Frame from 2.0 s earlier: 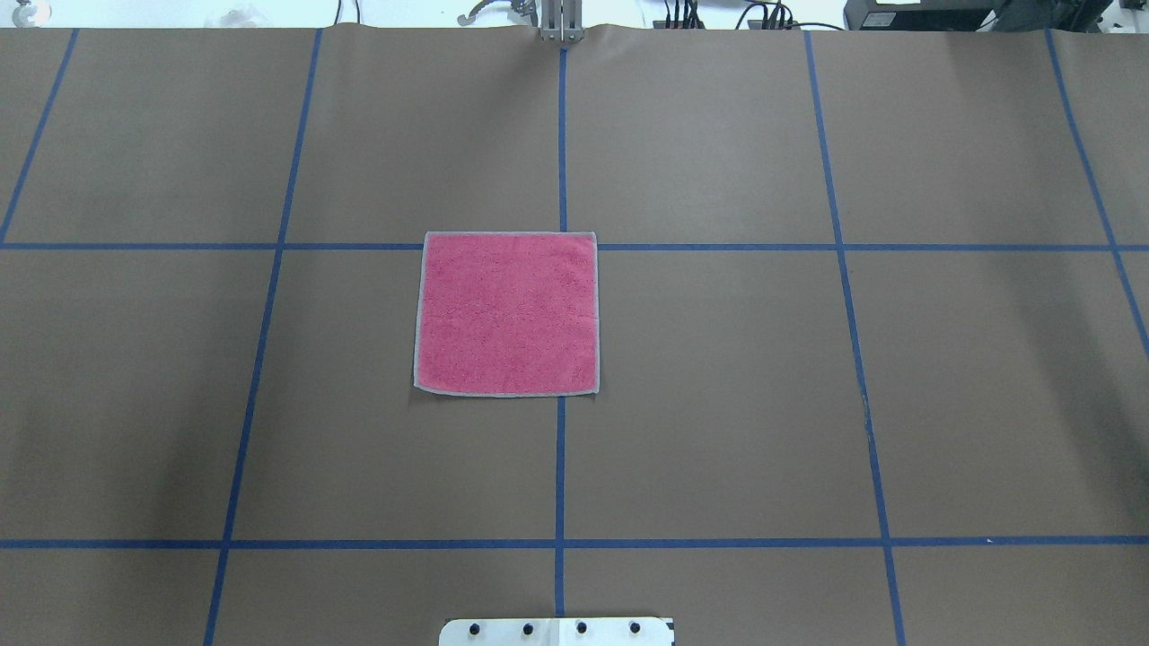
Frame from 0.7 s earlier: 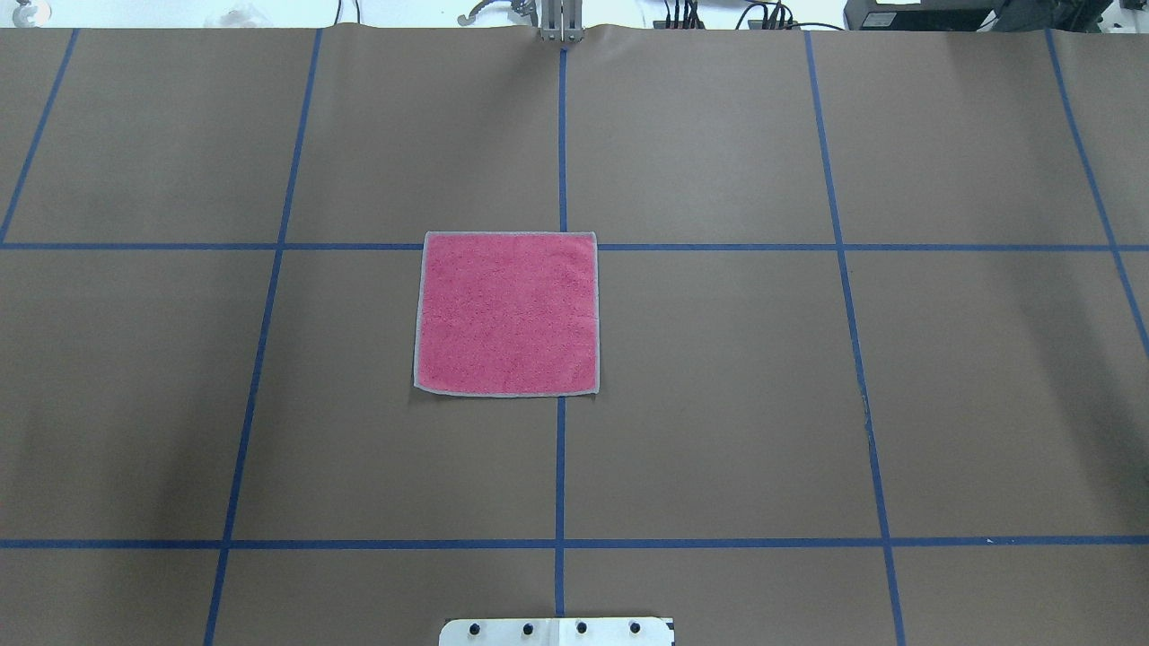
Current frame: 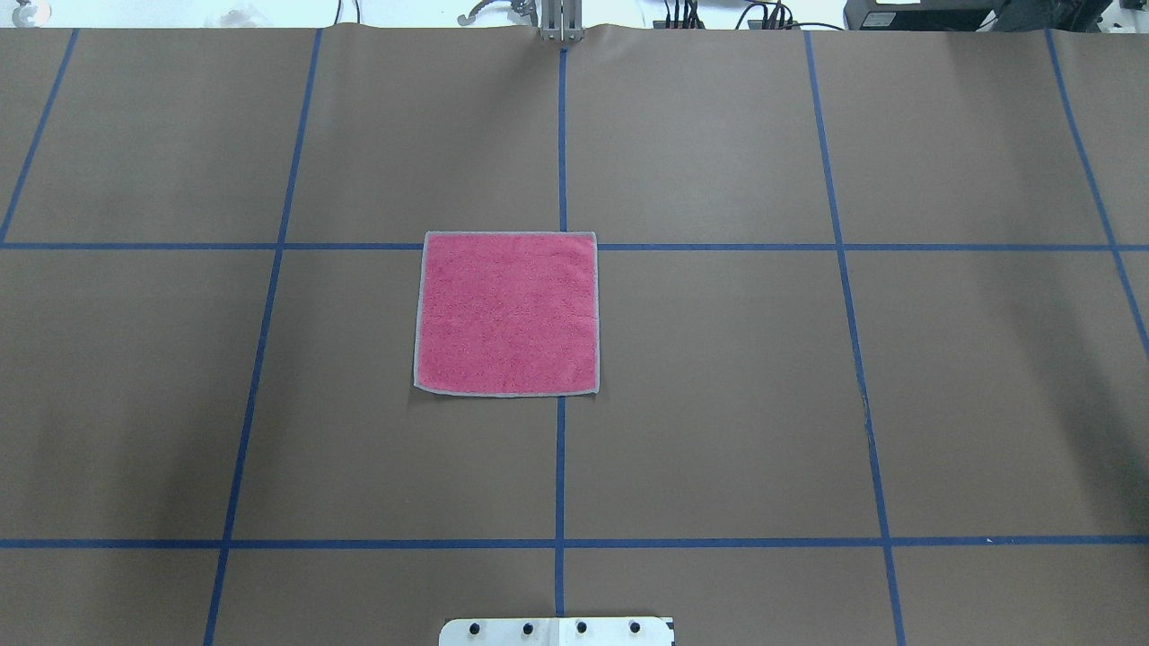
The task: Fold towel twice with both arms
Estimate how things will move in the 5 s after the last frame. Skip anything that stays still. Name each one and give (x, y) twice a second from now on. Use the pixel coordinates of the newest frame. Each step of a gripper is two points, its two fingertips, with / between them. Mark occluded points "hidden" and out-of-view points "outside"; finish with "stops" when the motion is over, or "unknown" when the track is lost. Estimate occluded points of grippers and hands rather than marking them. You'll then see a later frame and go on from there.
robot's left gripper: outside outside outside outside/(32, 235) (27, 240)/(95, 231) (63, 237)/(130, 226) stops
robot's right gripper: outside (1047, 280)/(1114, 285) (880, 284)/(945, 300) (716, 311)/(779, 337) (629, 340)/(686, 373) (597, 349)/(645, 385) (576, 360)/(621, 395) (578, 370)/(618, 400) (580, 374)/(617, 401) (583, 382)/(610, 402) (595, 393)/(595, 393)

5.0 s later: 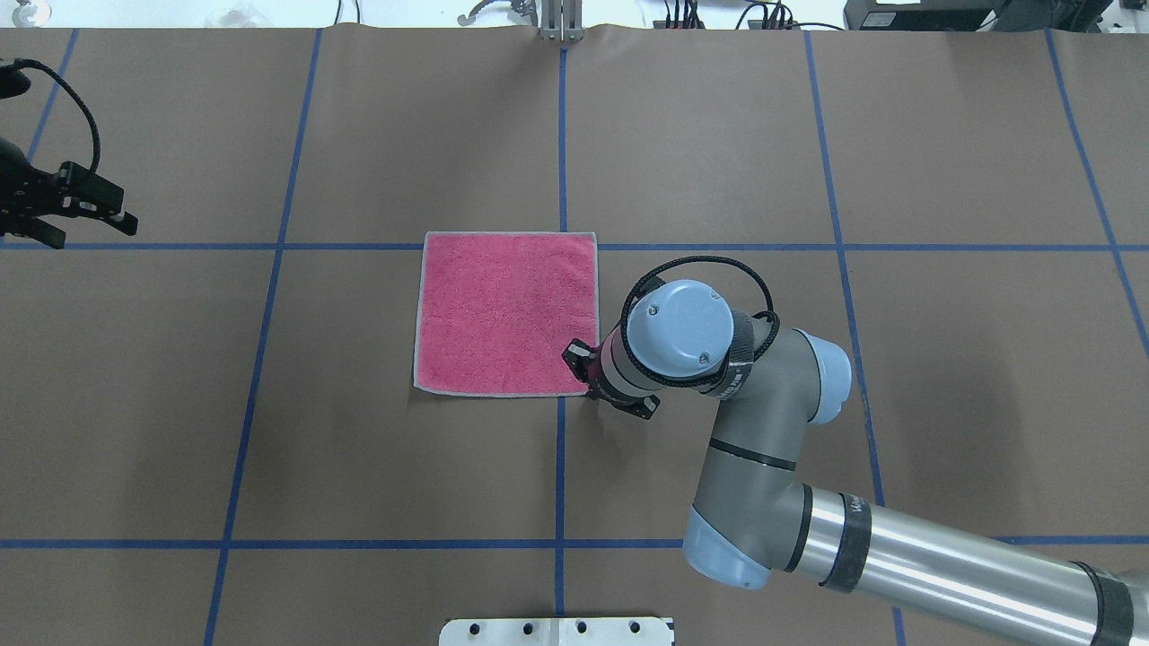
pink and gray towel: (508, 314) (511, 311) (528, 322) (545, 336) (556, 346) stops
robot's left gripper: (66, 242)/(133, 230) (78, 239)/(146, 226) (163, 237)/(230, 217) (271, 256)/(338, 229) (377, 314)/(441, 281) (419, 380)/(479, 350) (438, 421)/(488, 398) (441, 440)/(485, 420) (450, 448)/(487, 429) stops
robot's right gripper: (595, 392)/(595, 392) (604, 379)/(604, 379) (628, 372)/(628, 372) (648, 392)/(648, 392) (648, 420)/(648, 420) (649, 423)/(649, 423) (649, 425)/(649, 425) stops

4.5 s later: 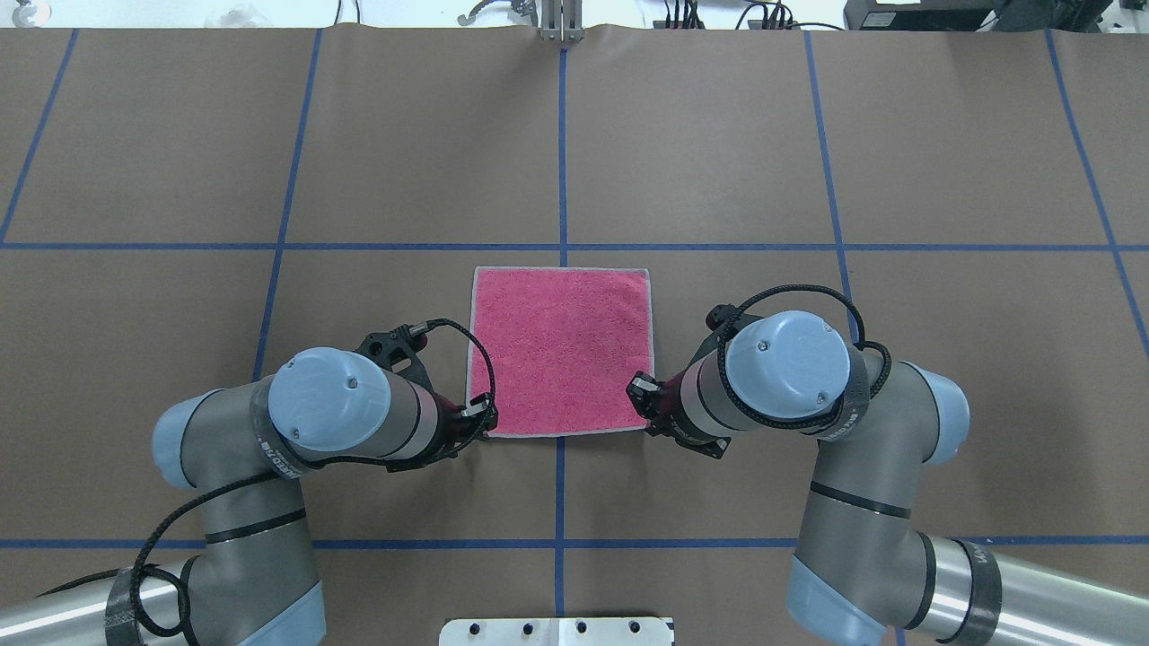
robot's left gripper: (456, 450)/(486, 434) (457, 449)/(485, 434) (462, 444)/(481, 435) (469, 440)/(482, 434) (478, 433)/(478, 433) (478, 430)/(478, 430) (479, 434)/(479, 434) (480, 436)/(480, 436) (483, 424)/(484, 424) (485, 359)/(486, 359) (488, 329)/(488, 329)
robot's right gripper: (653, 428)/(653, 428) (657, 429)/(657, 429) (657, 429)/(657, 429) (658, 428)/(658, 428) (657, 428)/(657, 428) (657, 428)/(657, 428) (660, 433)/(660, 433) (658, 441)/(658, 441) (662, 427)/(662, 427) (666, 369)/(666, 369) (660, 334)/(660, 334)

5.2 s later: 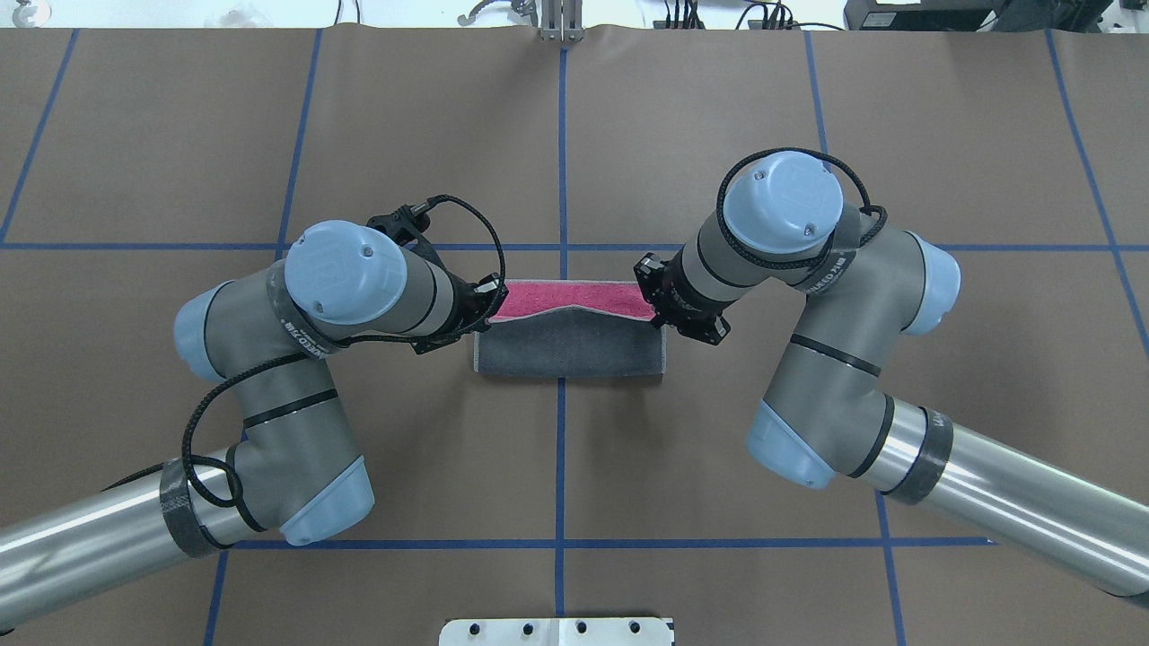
robot's left gripper: (485, 324)/(485, 324) (483, 302)/(483, 302) (478, 296)/(478, 296) (478, 294)/(478, 294) (479, 291)/(479, 291) (475, 291)/(482, 286) (453, 295)/(500, 260) (450, 289)/(502, 250) (447, 282)/(500, 240) stops
robot's right gripper: (659, 323)/(659, 323) (657, 295)/(657, 295) (653, 287)/(653, 287) (654, 288)/(654, 288) (652, 287)/(652, 287) (650, 282)/(655, 287) (637, 261)/(669, 293) (643, 265)/(690, 316) (642, 302)/(672, 345) (640, 313)/(664, 350) (641, 317)/(663, 350)

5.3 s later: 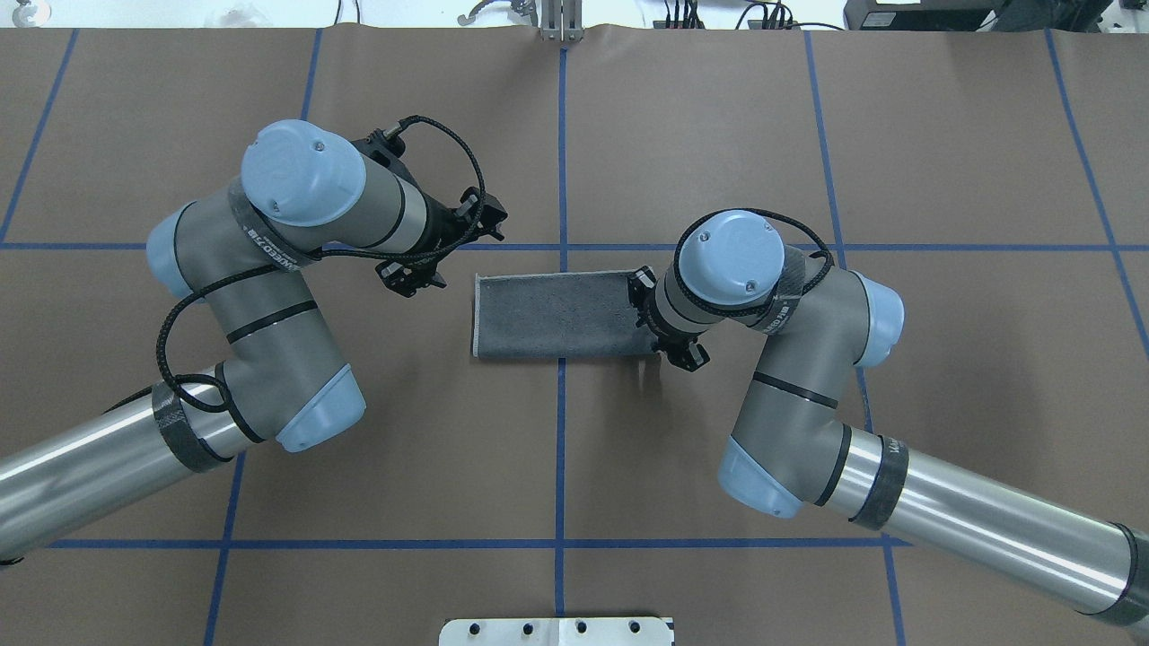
pink and gray towel: (567, 316) (565, 316) (564, 319) (562, 348) (561, 377) (563, 409) stops
robot's left gripper: (445, 279)/(498, 236) (445, 278)/(498, 235) (446, 276)/(499, 233) (443, 264)/(496, 220) (434, 251)/(487, 205) (431, 253)/(484, 207) (428, 276)/(481, 232) (447, 334)/(497, 297) (458, 367)/(503, 338) (466, 372)/(502, 349) (467, 373)/(499, 354)
robot's right gripper: (643, 323)/(662, 349) (651, 337)/(651, 338) (645, 339)/(646, 340) (631, 369)/(632, 370) (603, 449)/(603, 450) (587, 479)/(589, 483) (583, 407)/(615, 460) (622, 319)/(667, 381) (639, 305)/(683, 365) stops

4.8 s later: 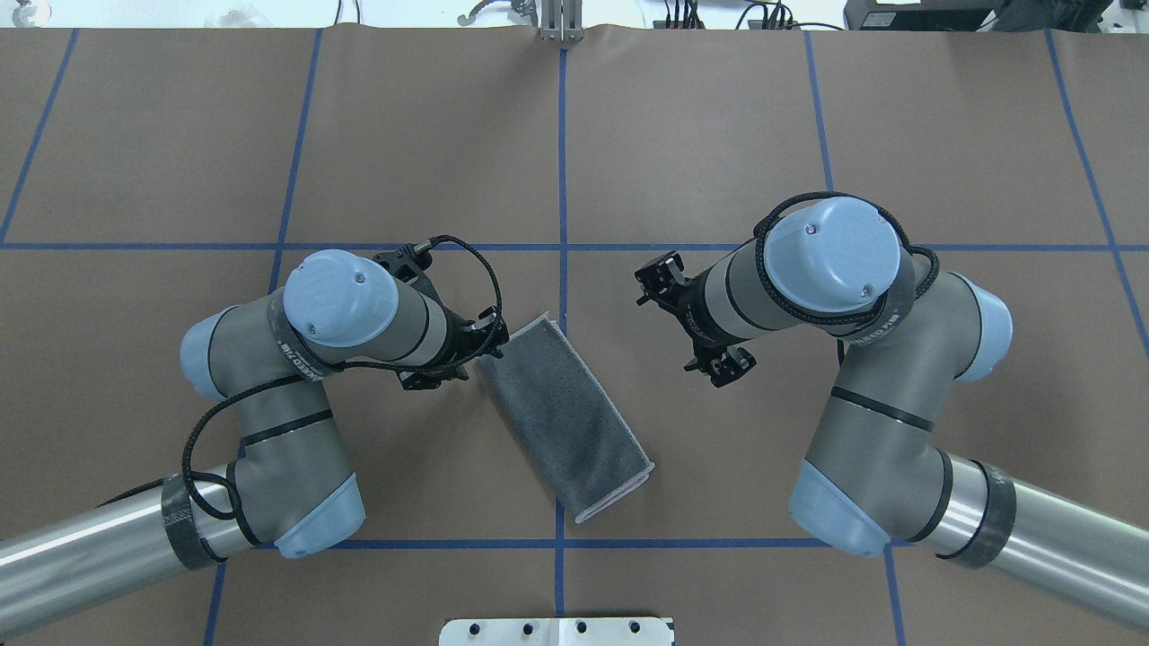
pink and gray towel: (564, 416) (564, 416) (565, 416) (566, 416) (562, 410) (556, 377) (551, 352) stops
robot's left gripper: (466, 373)/(500, 351) (470, 372)/(498, 355) (477, 370)/(501, 355) (486, 363)/(493, 359) (491, 345)/(491, 345) (513, 297)/(513, 297) (530, 256)/(534, 254) (518, 254)/(548, 235) (474, 311)/(518, 278) (485, 380)/(519, 356) (499, 413)/(523, 396)
robot's right gripper: (645, 304)/(689, 363) (646, 303)/(690, 362) (647, 303)/(691, 362) (650, 304)/(693, 363) (651, 304)/(695, 363) (653, 303)/(696, 362) (657, 301)/(700, 360) (664, 289)/(706, 349) (674, 275)/(715, 335) stops

